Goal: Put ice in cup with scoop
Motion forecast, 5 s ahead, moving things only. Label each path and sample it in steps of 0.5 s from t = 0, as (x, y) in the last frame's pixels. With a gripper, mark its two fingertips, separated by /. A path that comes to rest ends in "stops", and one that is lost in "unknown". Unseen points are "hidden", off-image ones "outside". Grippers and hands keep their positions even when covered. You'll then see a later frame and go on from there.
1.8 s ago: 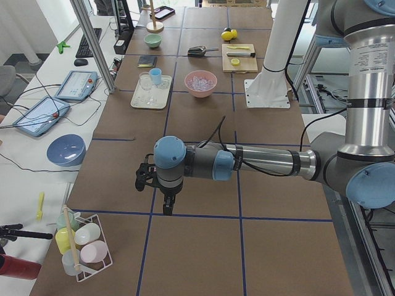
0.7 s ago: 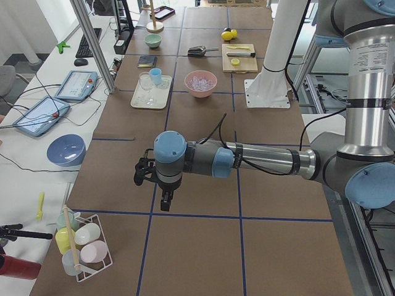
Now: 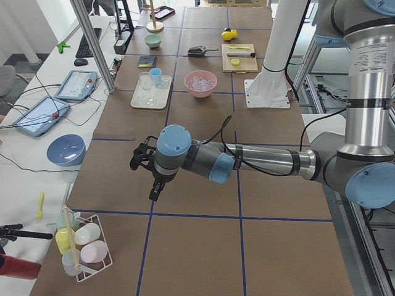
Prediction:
robot's left gripper: (155, 195)/(164, 174) (149, 183)/(163, 165) (153, 161)/(170, 149) (164, 135)/(181, 129) (176, 114)/(192, 110) (186, 104)/(200, 102) (195, 101)/(210, 100) (198, 101)/(211, 100) stops
robot's right gripper: (201, 7)/(199, 2) (201, 7)/(199, 2) (200, 7)/(199, 2) (200, 7)/(199, 2) (200, 7)/(198, 2) (199, 7)/(198, 2) (199, 7)/(198, 3) (200, 8)/(198, 3) (198, 13)/(197, 9) (201, 30)/(201, 25) (209, 46)/(209, 40)

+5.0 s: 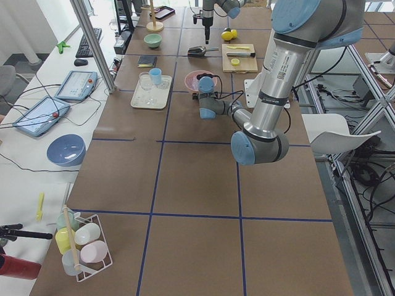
robot's right gripper: (208, 45)/(208, 39) (214, 52)/(215, 46) (215, 55)/(216, 50) (215, 55)/(216, 53) (215, 55)/(215, 53) (216, 52)/(216, 50) (216, 44)/(215, 43) stops

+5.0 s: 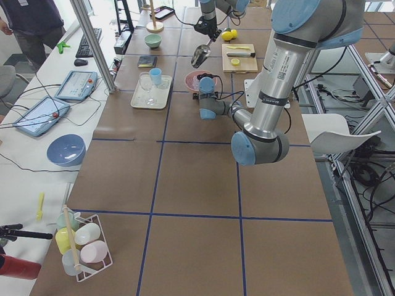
metal scoop: (201, 54) (204, 57) (207, 60) (209, 63) (207, 67) (206, 70) (205, 73) (204, 74) (202, 76) (201, 67) (200, 59)
robot's right gripper: (216, 42)/(213, 41) (218, 45)/(215, 44) (220, 47)/(217, 46) (223, 48)/(220, 46) (224, 50)/(221, 49) (221, 58)/(218, 57) (218, 64)/(215, 63) (218, 68)/(216, 67) (218, 71)/(215, 69) (219, 66)/(217, 65) (216, 58)/(214, 57)

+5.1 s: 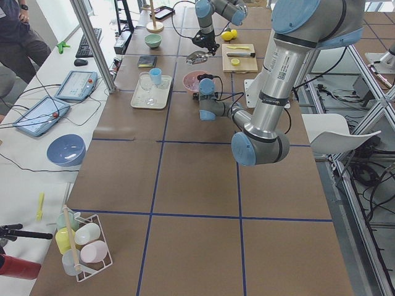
metal scoop: (199, 57) (185, 50) (172, 51) (166, 54) (163, 57) (162, 57) (164, 54) stops
robot's right gripper: (215, 56)/(213, 55) (205, 50)/(204, 48) (193, 52)/(192, 50) (190, 56)/(189, 54) (185, 58)/(185, 56) (182, 51)/(181, 49) (183, 44)/(182, 42) (184, 38)/(181, 36) stops

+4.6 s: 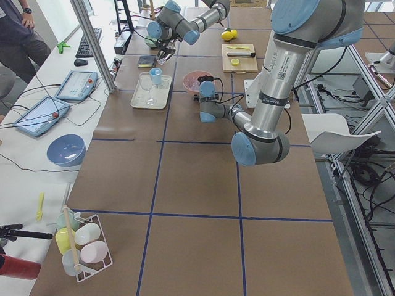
metal scoop: (166, 54) (165, 51) (163, 49) (163, 46) (167, 38) (171, 31) (176, 30) (181, 28) (183, 27) stops
robot's left gripper: (199, 99)/(213, 99) (199, 99)/(213, 99) (199, 99)/(213, 98) (199, 98)/(213, 98) (194, 96)/(208, 95) (186, 96)/(201, 95) (177, 100)/(191, 98) (153, 121)/(169, 116) (135, 154)/(151, 144) (141, 187)/(153, 170) (155, 215)/(163, 192)
robot's right gripper: (183, 37)/(181, 35) (183, 36)/(180, 34) (182, 35)/(179, 33) (182, 35)/(180, 33) (183, 36)/(181, 34) (192, 35)/(191, 34) (200, 34)/(200, 32) (203, 33)/(202, 32) stops

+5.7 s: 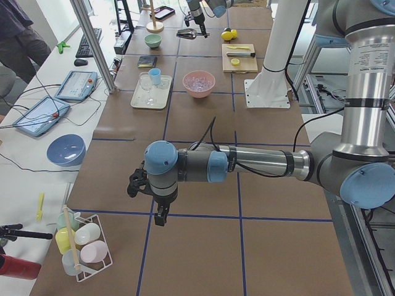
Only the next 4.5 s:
metal scoop: (189, 34) (194, 41) (195, 45) (196, 47) stops
robot's right gripper: (208, 39)/(208, 37) (213, 46)/(213, 44) (214, 50)/(214, 48) (215, 51)/(215, 50) (214, 53)/(214, 49) (209, 50)/(208, 43) (197, 36)/(196, 29) (193, 19)/(191, 12) (201, 8)/(200, 3) (207, 8)/(206, 3)

